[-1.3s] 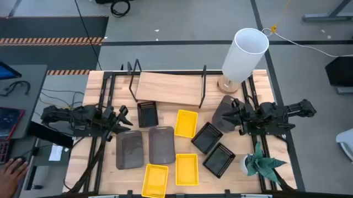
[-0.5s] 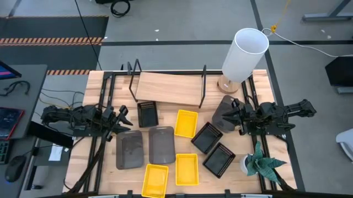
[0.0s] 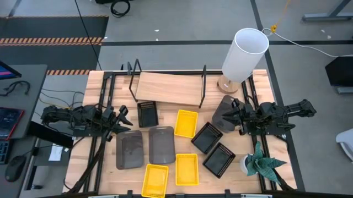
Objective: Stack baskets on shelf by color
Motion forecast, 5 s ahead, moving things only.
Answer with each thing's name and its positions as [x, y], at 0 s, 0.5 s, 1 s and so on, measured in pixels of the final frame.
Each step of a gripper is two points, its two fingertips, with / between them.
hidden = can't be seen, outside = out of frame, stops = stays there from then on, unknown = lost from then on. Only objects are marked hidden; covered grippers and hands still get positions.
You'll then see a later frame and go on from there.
robot's right gripper: [222, 117]/[221, 115] [222, 117]/[221, 115] [222, 117]/[221, 115] [222, 117]/[221, 115] [222, 117]/[221, 115] [225, 113]/[224, 111] [222, 123]/[221, 121] [217, 139]/[216, 137] [207, 146]/[206, 143] [209, 160]/[209, 158] [208, 171]/[209, 167]

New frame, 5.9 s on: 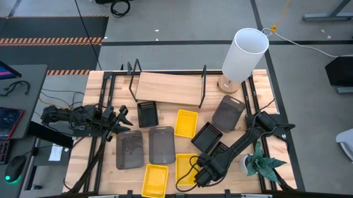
black perforated basket: [219, 159] [220, 159] [221, 158] [217, 152] [210, 143] [208, 139] [209, 138] [210, 141] [212, 144] stops
black perforated basket: [207, 138] [207, 138] [207, 138] [207, 138] [207, 138] [207, 138] [207, 138] [209, 141] [212, 144] stops
robot's right gripper: [211, 172]/[215, 168] [212, 170]/[214, 168] [215, 170]/[215, 170] [210, 163]/[210, 163] [201, 153]/[201, 153] [200, 149]/[200, 149] [200, 148]/[200, 148] [203, 153]/[205, 151] [209, 158]/[211, 154] [201, 160]/[204, 154] [181, 178]/[181, 171]

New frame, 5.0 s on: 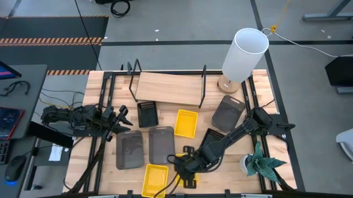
yellow basket: [187, 169] [187, 169] [187, 169] [187, 169] [188, 167] [188, 157] [183, 141] [181, 127] [182, 122] [184, 120] [186, 121]
robot's right gripper: [182, 176]/[182, 169] [185, 192]/[185, 185] [184, 189]/[184, 182] [188, 186]/[188, 179] [189, 182]/[189, 182] [190, 173]/[190, 173] [184, 156]/[184, 156] [185, 139]/[185, 139] [184, 134]/[184, 134] stops

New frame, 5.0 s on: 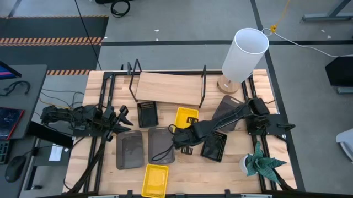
gray translucent basket: [228, 114] [228, 114] [228, 114] [228, 114] [228, 114] [228, 114] [228, 114] [228, 112] [223, 111] [206, 118] [186, 129]
robot's right gripper: [185, 135]/[185, 135] [186, 137]/[186, 135] [184, 139]/[185, 136] [190, 145]/[191, 140] [209, 130]/[210, 127] [219, 126]/[222, 123] [218, 128]/[220, 125] [219, 125]/[219, 125] [214, 122]/[214, 122] [201, 130]/[201, 130] [183, 141]/[183, 141]

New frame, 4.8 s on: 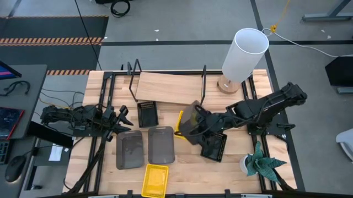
gray translucent basket: [195, 123] [174, 137] [162, 143] [162, 142] [164, 139] [166, 137] [168, 135] stops
gray translucent basket: [162, 145] [162, 145] [161, 145] [161, 145] [163, 142] [165, 139] [168, 136] stops
robot's left gripper: [133, 125]/[131, 129] [133, 125]/[131, 129] [133, 125]/[131, 129] [133, 125]/[131, 129] [133, 125]/[131, 129] [133, 125]/[131, 129] [133, 125]/[131, 129] [133, 125]/[131, 129] [133, 125]/[131, 129] [134, 124]/[131, 127] [136, 120]/[135, 123]
robot's right gripper: [190, 134]/[190, 134] [170, 153]/[170, 153] [160, 162]/[160, 162] [163, 159]/[163, 159] [168, 156]/[168, 156] [171, 153]/[171, 152] [172, 157]/[170, 151] [170, 152]/[167, 143] [174, 148]/[169, 141] [178, 149]/[174, 141] [189, 135]/[186, 126]

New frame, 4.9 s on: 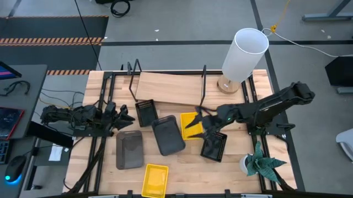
gray translucent basket: [130, 150] [130, 150] [130, 150] [130, 150] [130, 150] [127, 148] [125, 146] [126, 142] [144, 134] [161, 125] [166, 129]
robot's left gripper: [135, 119]/[133, 123] [137, 126]/[137, 129] [134, 150]/[134, 154] [131, 165]/[132, 169] [131, 164]/[133, 175] [132, 164]/[134, 172] [132, 168]/[132, 169] [128, 158]/[128, 159] [151, 143]/[151, 143] [170, 141]/[170, 141] [173, 149]/[173, 149]
robot's right gripper: [187, 137]/[184, 129] [189, 127]/[188, 118] [187, 115]/[187, 106] [187, 115]/[186, 106] [185, 118]/[185, 109] [185, 121]/[184, 113] [186, 124]/[184, 115] [186, 124]/[184, 115] [186, 121]/[186, 112] [194, 120]/[193, 111] [201, 116]/[201, 107]

